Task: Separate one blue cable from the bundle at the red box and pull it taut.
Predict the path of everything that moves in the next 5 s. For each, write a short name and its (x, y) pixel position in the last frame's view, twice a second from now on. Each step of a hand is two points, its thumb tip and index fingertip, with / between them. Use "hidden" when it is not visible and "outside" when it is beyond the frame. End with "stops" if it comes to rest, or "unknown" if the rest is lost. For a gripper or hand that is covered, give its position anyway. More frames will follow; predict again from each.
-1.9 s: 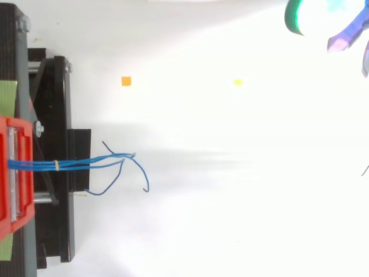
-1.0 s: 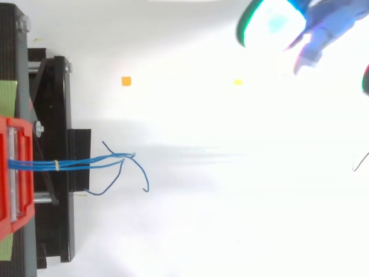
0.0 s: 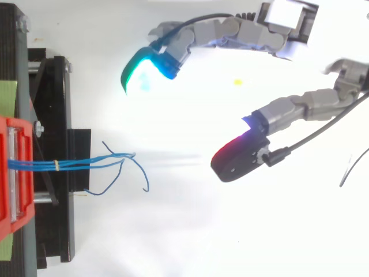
robot hand with glowing fingertips: (210, 160)/(137, 98) (183, 172)/(120, 116) (151, 174)/(95, 130) (147, 180)/(95, 148) (135, 180)/(84, 151) (133, 173)/(88, 151) (132, 174)/(86, 155) (130, 177)/(85, 163) (130, 180)/(80, 165) (127, 190)/(79, 175) (120, 187)/(78, 177)

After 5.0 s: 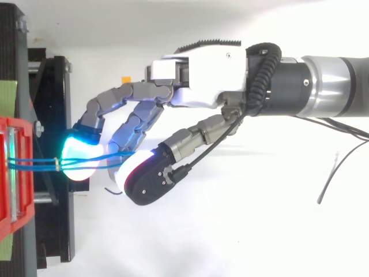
blue cable: (89, 159) (90, 158) (92, 156) (97, 152) (102, 146) (104, 137) (104, 130) (102, 131) (103, 134) (103, 136) (103, 137)
blue cable: (84, 162) (85, 160) (88, 159) (91, 154) (95, 148) (98, 140) (100, 135) (102, 141) (102, 146) stops
blue cable with beige band: (85, 169) (86, 167) (88, 165) (91, 160) (94, 155) (96, 147) (97, 145) (97, 152) (98, 158) (101, 172) (102, 173)
robot hand with glowing fingertips: (120, 187)/(78, 177) (120, 186)/(78, 177) (113, 182)/(79, 177) (110, 179)/(82, 177) (109, 176)/(86, 177) (107, 166)/(90, 170) (99, 163)/(88, 169) (96, 172)/(86, 179) (94, 175)/(89, 183) (106, 191)/(97, 189) (102, 185)/(101, 192)

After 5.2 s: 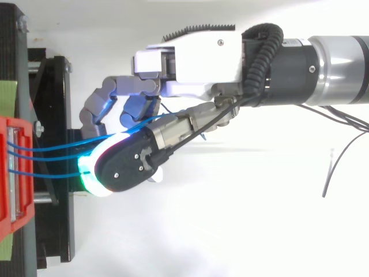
blue cable: (103, 137) (100, 130) (101, 130) (101, 131) (101, 134) (101, 136) (101, 136) (99, 139) (98, 141) (99, 136) (94, 121)
blue cable: (103, 148) (104, 137) (105, 138) (104, 140) (104, 143) (105, 146) (104, 146) (103, 146) (102, 147) (103, 144) (100, 128)
blue cable with beige band: (100, 169) (100, 175) (103, 178) (102, 176) (99, 173) (100, 175) (97, 176) (85, 182) (76, 190) (77, 188) (79, 186)
robot hand with glowing fingertips: (94, 174)/(100, 192) (104, 190)/(99, 188) (120, 205)/(102, 186) (111, 195)/(99, 186) (91, 175)/(93, 187) (94, 178)/(95, 189) (100, 187)/(98, 187) (113, 203)/(103, 184) (117, 203)/(104, 184) (98, 184)/(104, 185) (93, 157)/(98, 159)

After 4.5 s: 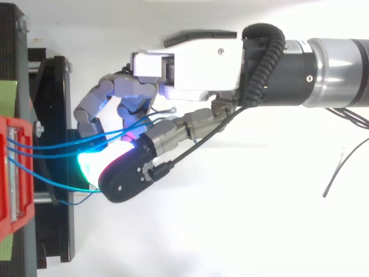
blue cable: (99, 136) (94, 121) (89, 106) (87, 98) (89, 102) (89, 106) (89, 110) (95, 112) (100, 113) (105, 116) (106, 119)
blue cable: (103, 144) (100, 128) (98, 113) (96, 106) (93, 110) (91, 113) (91, 117) (95, 133) (100, 149) (104, 162) (105, 163)
robot hand with glowing fingertips: (98, 184)/(104, 185) (93, 157)/(98, 159) (87, 130)/(91, 134) (84, 121)/(87, 123) (83, 138)/(86, 134) (77, 140)/(83, 138) (72, 137)/(82, 139) (89, 155)/(88, 147) (106, 172)/(95, 155) (119, 186)/(102, 162) (116, 183)/(105, 163)

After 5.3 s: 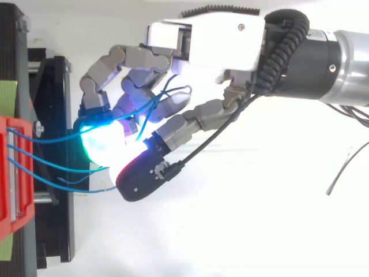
blue cable: (107, 122) (106, 123) (104, 123) (96, 122) (91, 124) (93, 132) (92, 126) (92, 119) (93, 115) (103, 126) (113, 138)
blue cable: (106, 164) (105, 165) (99, 172) (78, 197) (80, 179) (81, 181) (82, 182) (83, 182) (84, 183) (84, 185) (84, 188)
blue cable with beige band: (80, 185) (80, 185) (79, 185) (77, 183) (76, 175) (77, 175) (77, 175) (78, 175) (78, 176) (79, 179) (79, 183)
robot hand with glowing fingertips: (114, 181)/(107, 163) (119, 182)/(105, 164) (121, 181)/(101, 164) (108, 170)/(94, 160) (107, 152)/(100, 149) (104, 153)/(100, 147) (95, 147)/(94, 143) (87, 142)/(88, 139) (84, 138)/(87, 137) (106, 144)/(109, 141) (127, 150)/(131, 146)

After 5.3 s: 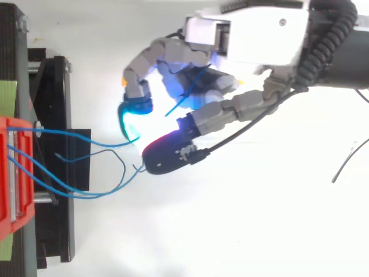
blue cable: (119, 144) (129, 152) (135, 154) (146, 145) (158, 134) stops
blue cable: (84, 189) (79, 209) (71, 225) (66, 227) (62, 225) (61, 225) stops
blue cable with beige band: (80, 185) (78, 199) (71, 213) (66, 223) (62, 232) stops
robot hand with glowing fingertips: (140, 154)/(144, 149) (166, 163)/(171, 158) (183, 168)/(188, 163) (203, 159)/(207, 156) (224, 146)/(225, 148) stops

